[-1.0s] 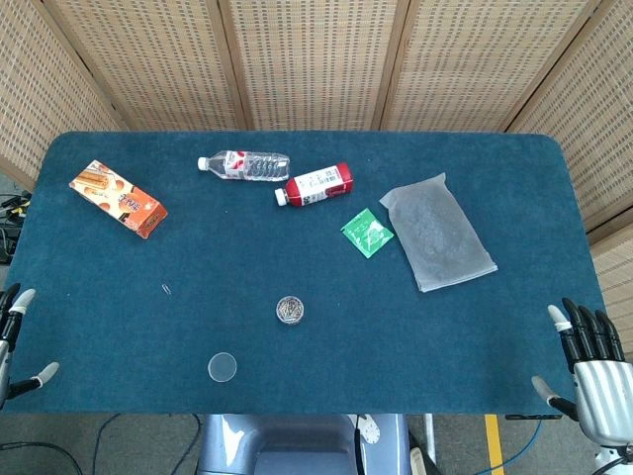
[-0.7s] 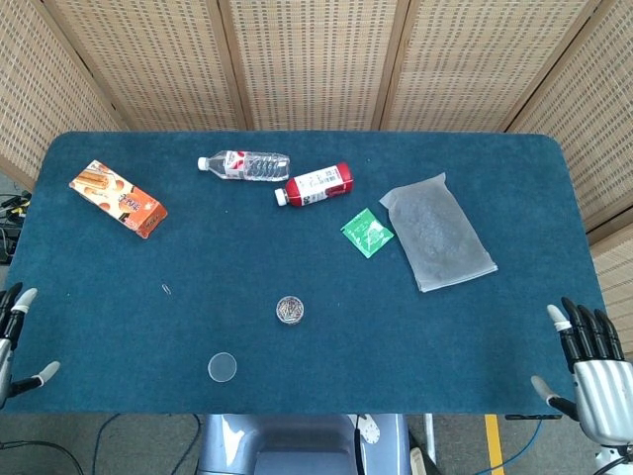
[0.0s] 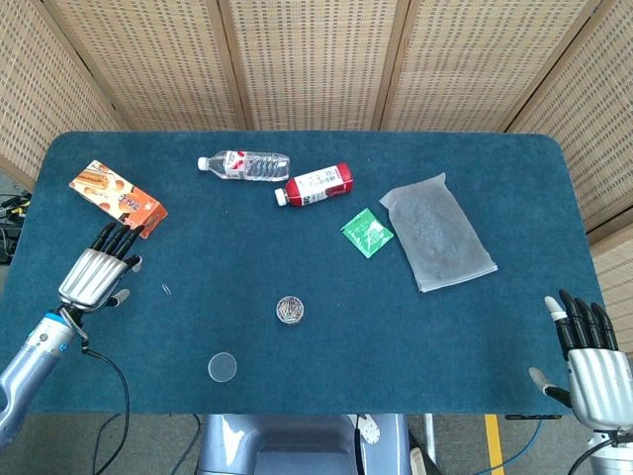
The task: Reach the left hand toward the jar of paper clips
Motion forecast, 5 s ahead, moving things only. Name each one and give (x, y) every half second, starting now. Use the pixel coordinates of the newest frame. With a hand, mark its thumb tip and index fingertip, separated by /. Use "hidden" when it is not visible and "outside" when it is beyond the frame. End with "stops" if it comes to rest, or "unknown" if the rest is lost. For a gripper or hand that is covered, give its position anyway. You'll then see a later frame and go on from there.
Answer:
small metal paper clip: (166, 289) (166, 289) (166, 289) (166, 289) (168, 289) (172, 287) (209, 279) (271, 289) (286, 299) (289, 307) (290, 309)
left robot hand: (127, 292)/(137, 267) (155, 287)/(165, 272) (161, 289)/(167, 280) (163, 291)/(167, 285) (165, 289)/(169, 285) (168, 287)/(172, 283) (204, 278)/(208, 274) (265, 291)/(269, 287) (280, 300)/(284, 296) (278, 314)/(303, 269) (206, 293)/(224, 229)
right robot hand: (532, 370)/(548, 299) (533, 366)/(550, 295) (533, 366)/(549, 295) (534, 366)/(551, 295) (535, 366)/(553, 295) (536, 367)/(554, 295) (537, 366)/(555, 294) (543, 363)/(565, 291) (546, 363)/(568, 292) stops

